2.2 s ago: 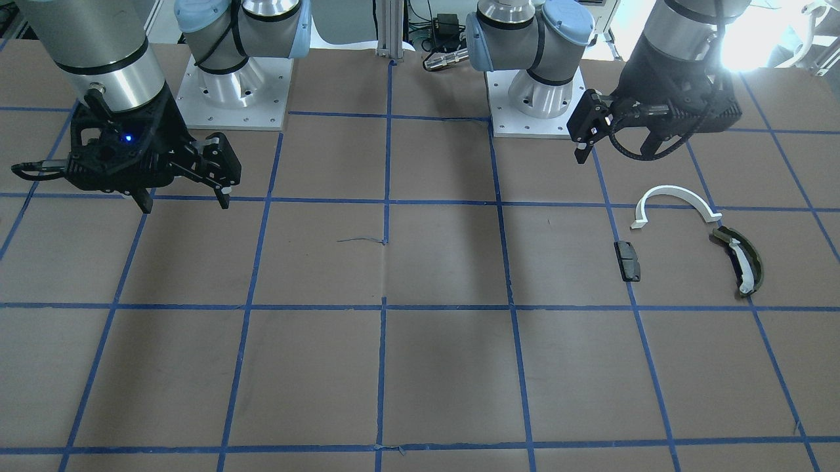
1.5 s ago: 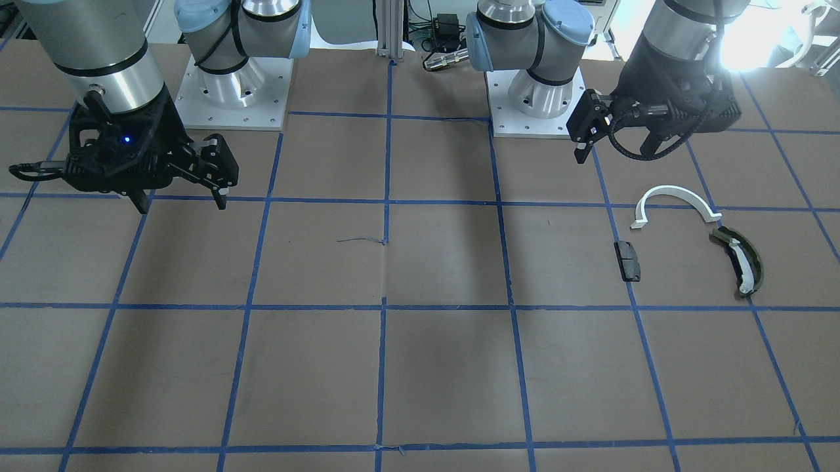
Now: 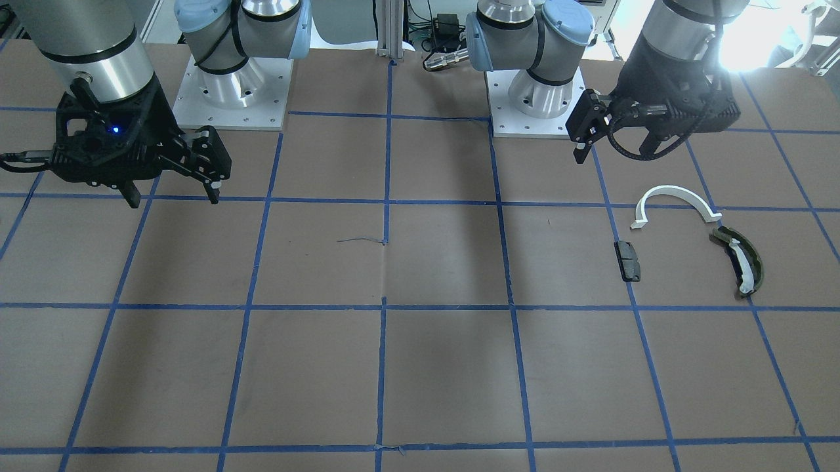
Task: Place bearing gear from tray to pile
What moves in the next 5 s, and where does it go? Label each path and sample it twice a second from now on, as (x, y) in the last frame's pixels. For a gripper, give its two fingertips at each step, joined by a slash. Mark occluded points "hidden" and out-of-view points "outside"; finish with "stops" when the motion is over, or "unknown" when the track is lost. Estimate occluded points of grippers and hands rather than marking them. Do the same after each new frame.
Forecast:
robot's right gripper: (214, 199)/(142, 202) (218, 183)/(148, 186) (225, 194)/(156, 199) (211, 237)/(143, 241) (89, 276)/(9, 288) outside outside outside outside outside outside

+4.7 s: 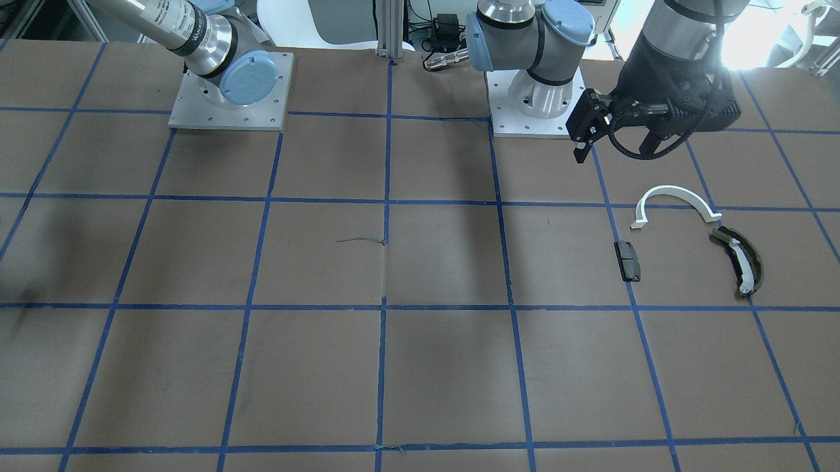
robot's left gripper: (639, 157)/(579, 160) (639, 157)/(579, 160) (638, 157)/(579, 160) (639, 157)/(578, 160) (638, 157)/(578, 160) (639, 157)/(579, 160) (637, 159)/(578, 163) (637, 166)/(580, 170) (638, 172)/(580, 175) (625, 191)/(569, 194) (555, 266)/(502, 268)
robot's right gripper: outside outside outside outside (4, 278)/outside (117, 300)/(101, 308) (239, 306)/(224, 312) (347, 317)/(334, 319) (381, 314)/(357, 315) (318, 314)/(262, 326) (103, 285)/(31, 304)

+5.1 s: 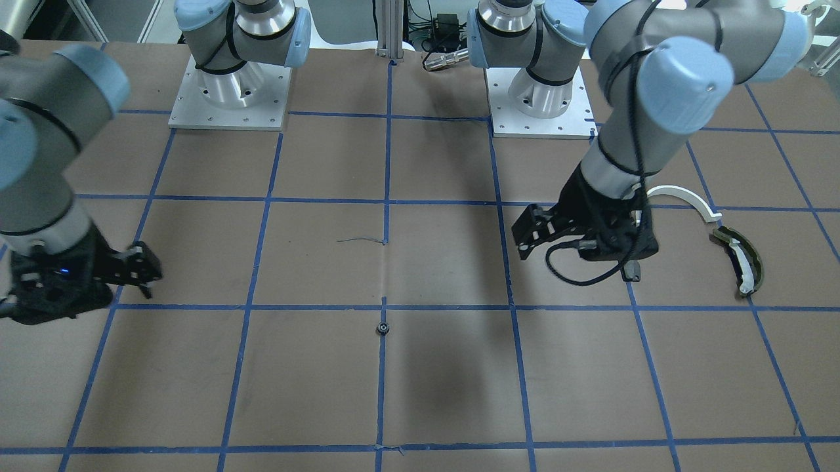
robot's left gripper: (537, 275)/(484, 278) (457, 310)/(404, 314) (407, 332)/(357, 337) (402, 331)/(356, 334) (402, 328)/(363, 331) (394, 329)/(373, 330) (393, 328)/(377, 329) (451, 324)/(434, 324) (579, 297)/(562, 296) (663, 263)/(648, 260) (688, 245)/(674, 243)
robot's right gripper: (67, 276)/outside outside outside outside outside outside outside outside outside outside (42, 292)/(23, 298)

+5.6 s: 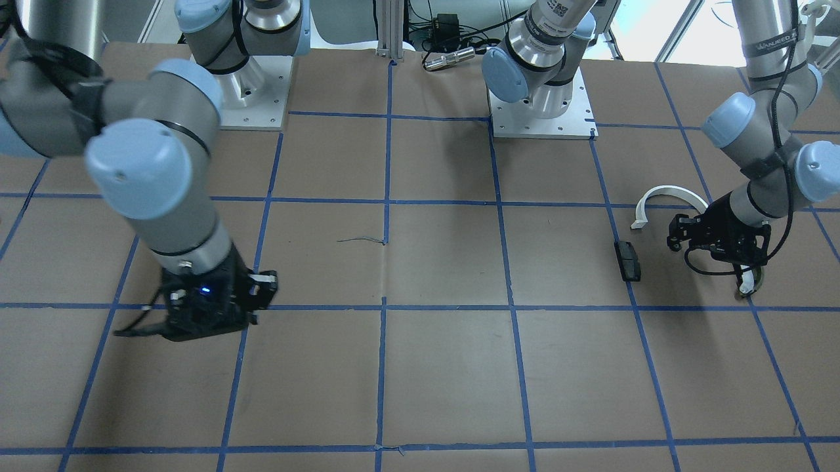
robot's left gripper: (693, 249)/(667, 245) (714, 276)/(669, 268) (659, 298)/(611, 288) (577, 302)/(528, 293) (486, 307)/(436, 303) (413, 318)/(364, 318) (394, 318)/(346, 320) (399, 314)/(354, 315) (399, 314)/(364, 315) (392, 318)/(371, 318) (389, 319)/(376, 319)
robot's right gripper: (311, 332)/(297, 334) (374, 325)/(362, 326) (394, 314)/(369, 317) (370, 308)/(315, 315) (250, 276)/(185, 277) (213, 238)/(146, 236) stops

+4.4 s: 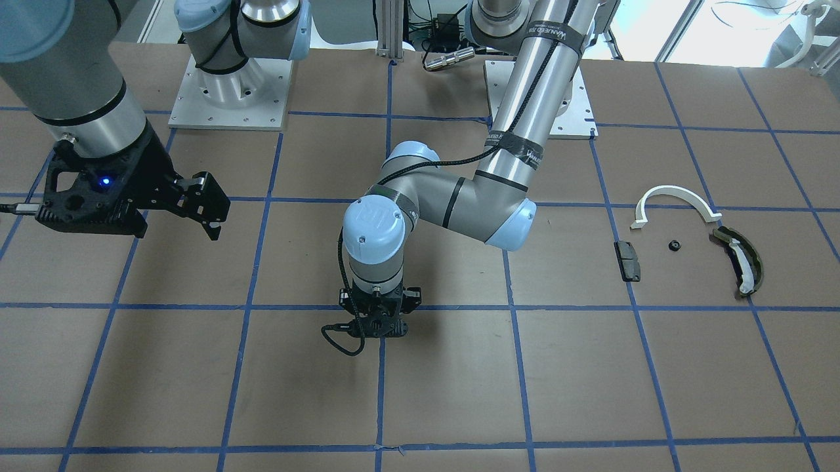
robot's left gripper: (393, 317)/(371, 318) (390, 318)/(374, 319) (402, 319)/(389, 319) (487, 315)/(474, 316) (584, 298)/(571, 298) (639, 268)/(627, 268) (668, 244)/(657, 243) (670, 236)/(659, 236) (668, 238)/(658, 238) (671, 243)/(661, 243) (686, 244)/(658, 244)

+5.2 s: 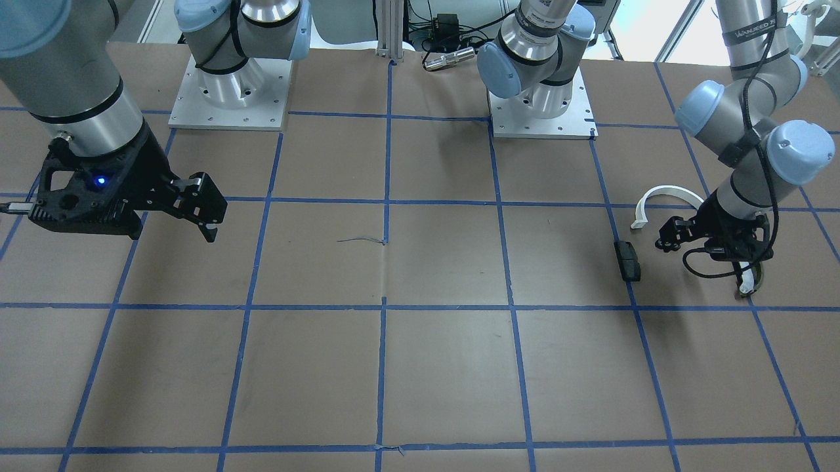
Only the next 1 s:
robot's left gripper: (701, 249)/(663, 249) (674, 261)/(629, 261) (603, 221)/(546, 224)

